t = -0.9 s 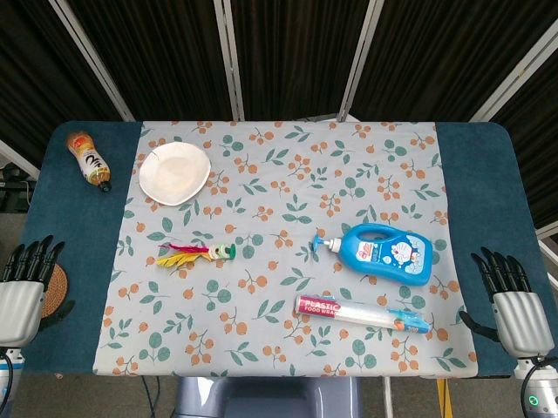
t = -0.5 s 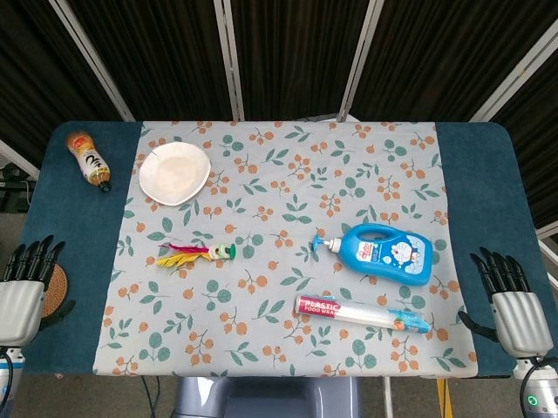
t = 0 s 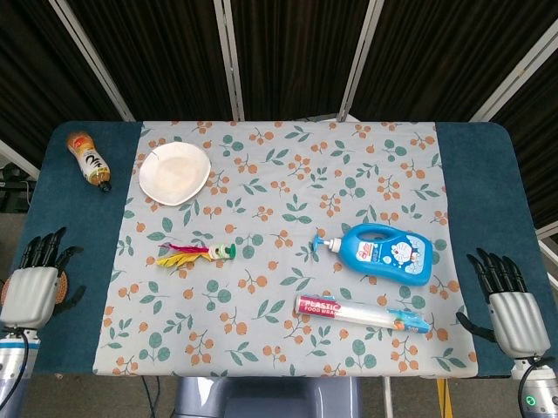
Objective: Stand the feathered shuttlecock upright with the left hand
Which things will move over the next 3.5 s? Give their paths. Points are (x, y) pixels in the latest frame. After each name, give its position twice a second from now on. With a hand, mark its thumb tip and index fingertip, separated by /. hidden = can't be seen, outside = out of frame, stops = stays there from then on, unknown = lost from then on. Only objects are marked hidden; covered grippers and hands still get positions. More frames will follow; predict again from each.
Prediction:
feathered shuttlecock: (198, 253) (198, 253) (198, 253) (198, 253) (201, 253) (212, 248) (232, 255) (249, 252)
left robot hand: (84, 286)/(82, 249) (124, 250)/(126, 233) (149, 250)/(150, 239) (166, 250)/(167, 244) (169, 250)/(170, 245) (185, 236)/(188, 232) (201, 228)/(205, 225) (187, 236)/(192, 232)

